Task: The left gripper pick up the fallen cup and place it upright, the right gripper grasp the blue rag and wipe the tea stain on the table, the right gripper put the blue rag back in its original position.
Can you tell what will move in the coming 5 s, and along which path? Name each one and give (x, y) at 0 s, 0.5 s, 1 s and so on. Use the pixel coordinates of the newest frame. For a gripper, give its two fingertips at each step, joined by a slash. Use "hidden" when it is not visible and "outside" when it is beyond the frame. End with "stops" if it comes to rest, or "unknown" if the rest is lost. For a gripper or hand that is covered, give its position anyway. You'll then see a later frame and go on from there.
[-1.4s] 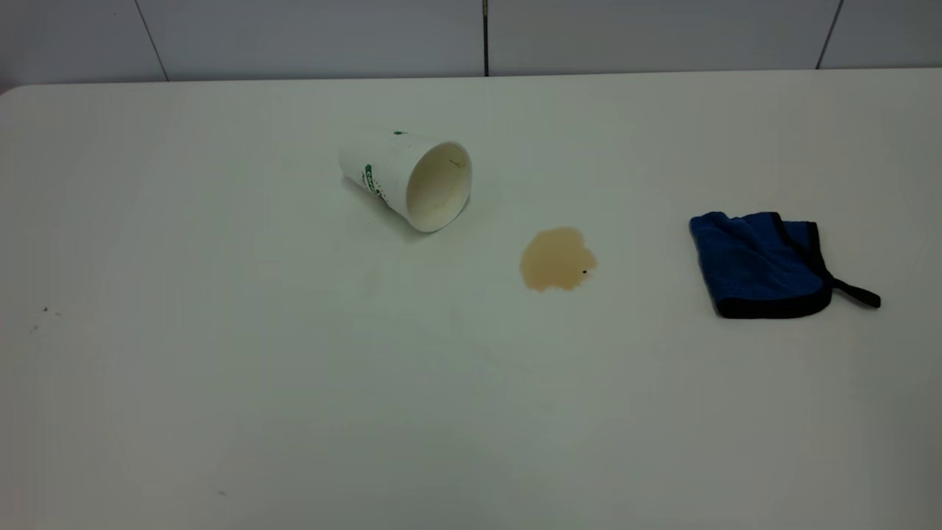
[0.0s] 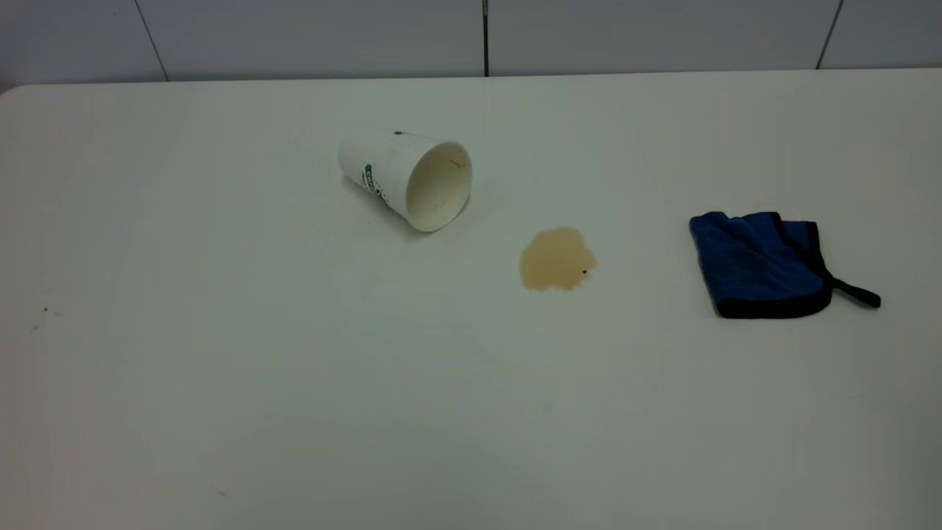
white paper cup: (408, 181) (408, 181) (408, 181) (408, 181) (407, 181) (407, 181) (391, 166) (369, 140) (389, 152) (388, 167) (377, 177)
robot's left gripper: outside outside (26, 16)/(97, 34) (346, 83)/(398, 119) (407, 105)/(449, 151) (399, 119)/(434, 168) (394, 117)/(412, 142) (338, 67)/(338, 68) (368, 121)/(369, 121) (357, 149)/(357, 149) (339, 149)/(359, 156)

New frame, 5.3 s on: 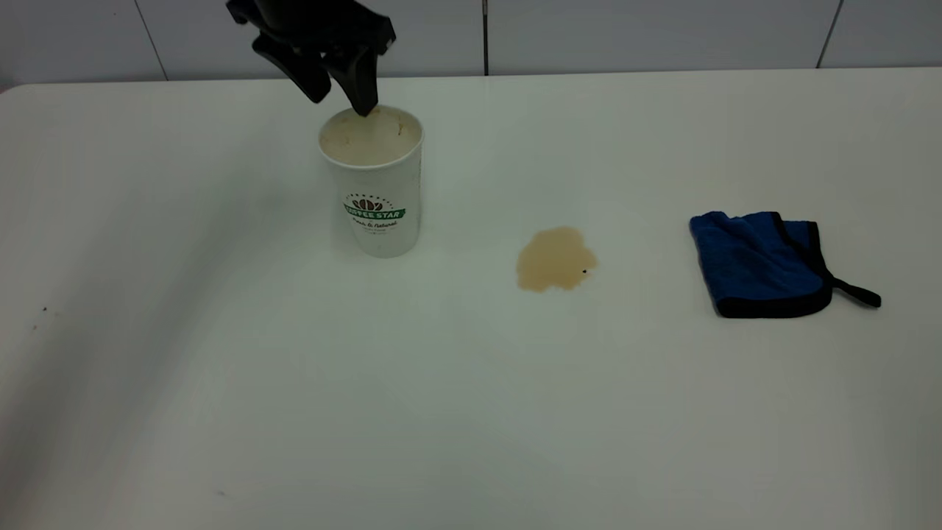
robot's left gripper: (324, 90)/(370, 102) outside outside outside outside outside stops
robot's right gripper: outside outside outside outside outside outside outside outside outside (836, 178)/(899, 153) (745, 244)/(792, 219)

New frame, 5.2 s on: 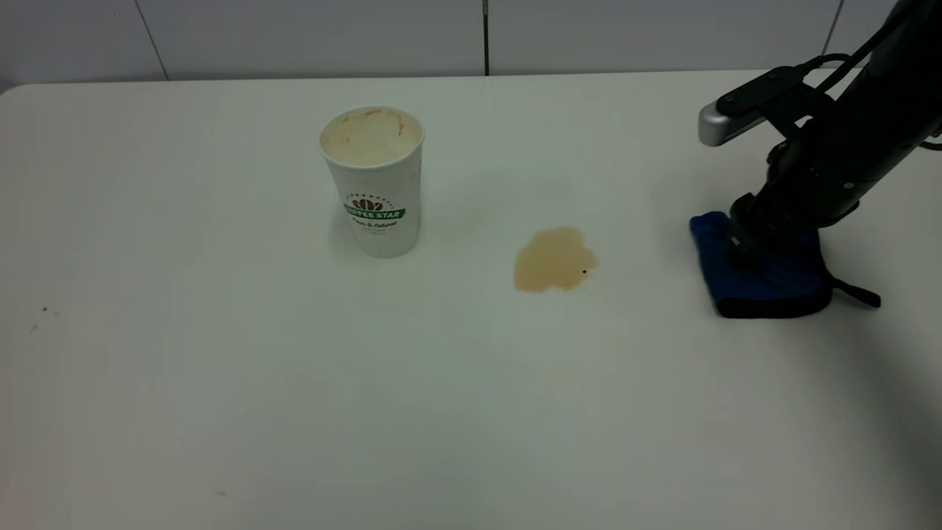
blue rag with black trim: (764, 265) (761, 259) (584, 254) (581, 328) (671, 280) (731, 252) (743, 250) stops
robot's right gripper: (739, 256)/(782, 230) (747, 251)/(752, 248) (574, 231)/(577, 228) (564, 323)/(567, 319) (658, 234)/(661, 230) (730, 225)/(735, 221) (747, 179)/(815, 152) outside outside outside outside

